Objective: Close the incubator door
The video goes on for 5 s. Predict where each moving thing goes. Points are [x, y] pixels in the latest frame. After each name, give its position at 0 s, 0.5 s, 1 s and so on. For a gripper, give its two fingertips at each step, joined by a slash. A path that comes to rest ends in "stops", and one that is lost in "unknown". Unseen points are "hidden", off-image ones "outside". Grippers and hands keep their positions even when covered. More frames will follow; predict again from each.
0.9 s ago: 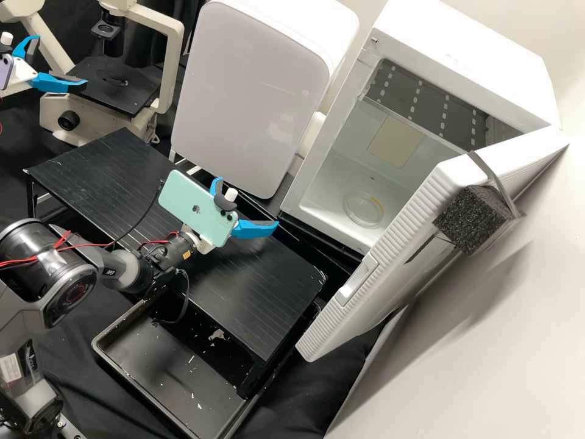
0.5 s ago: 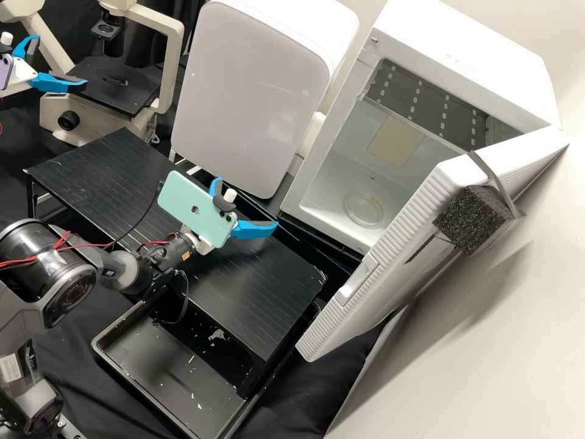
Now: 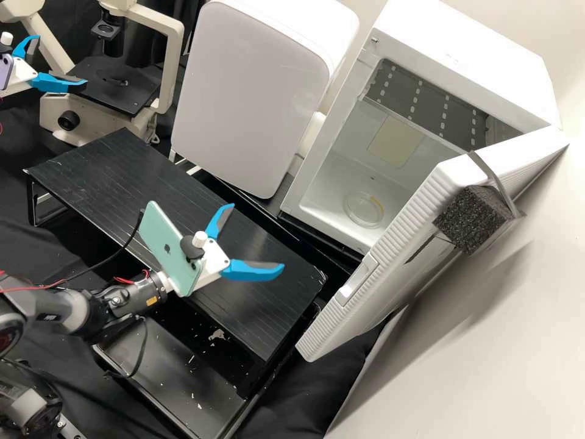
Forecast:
white incubator door: [433, 241] [433, 241] [433, 241] [433, 241] [431, 238] [416, 217] [405, 198] [406, 190] [406, 181] [408, 173] [410, 166]
robot's right gripper: [279, 261]/[226, 200] [279, 341]/[256, 261] [299, 373]/[290, 291] [314, 370]/[306, 285] [319, 350]/[304, 265] [299, 311]/[270, 229] [271, 246]/[215, 180] [278, 259]/[227, 197] [294, 253]/[247, 195] [289, 220]/[234, 169] [272, 233]/[216, 175]

